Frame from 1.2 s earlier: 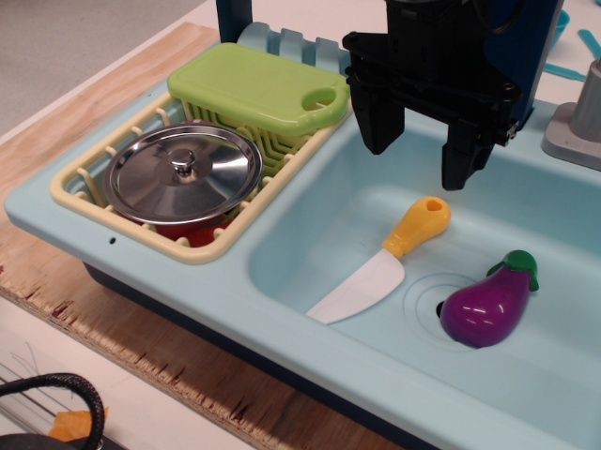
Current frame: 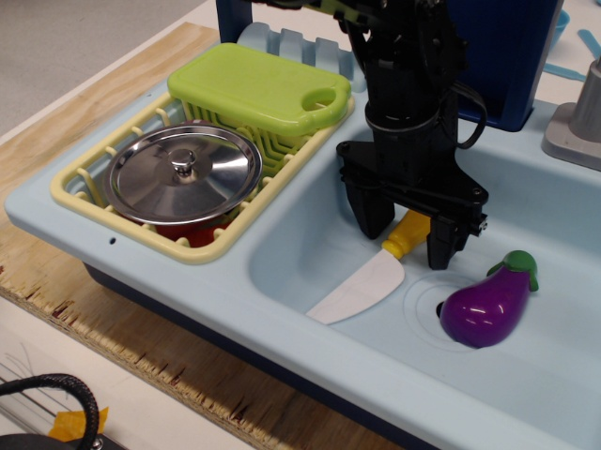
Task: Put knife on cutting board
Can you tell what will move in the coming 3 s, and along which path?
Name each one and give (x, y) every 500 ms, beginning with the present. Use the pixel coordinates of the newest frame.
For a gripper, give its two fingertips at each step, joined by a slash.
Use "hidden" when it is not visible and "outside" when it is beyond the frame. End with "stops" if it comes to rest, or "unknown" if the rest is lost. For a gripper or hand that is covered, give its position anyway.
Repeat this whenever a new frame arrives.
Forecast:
toy knife with yellow handle: (379, 263) (382, 265) (384, 259) (388, 209) (378, 133) (340, 71) (305, 57)
black robot gripper: (372, 237)/(438, 268) (388, 236)/(431, 258) (396, 228)/(430, 249) (409, 178)/(438, 200) (410, 108)/(431, 130) (380, 56)/(393, 77) (347, 45)/(354, 65)

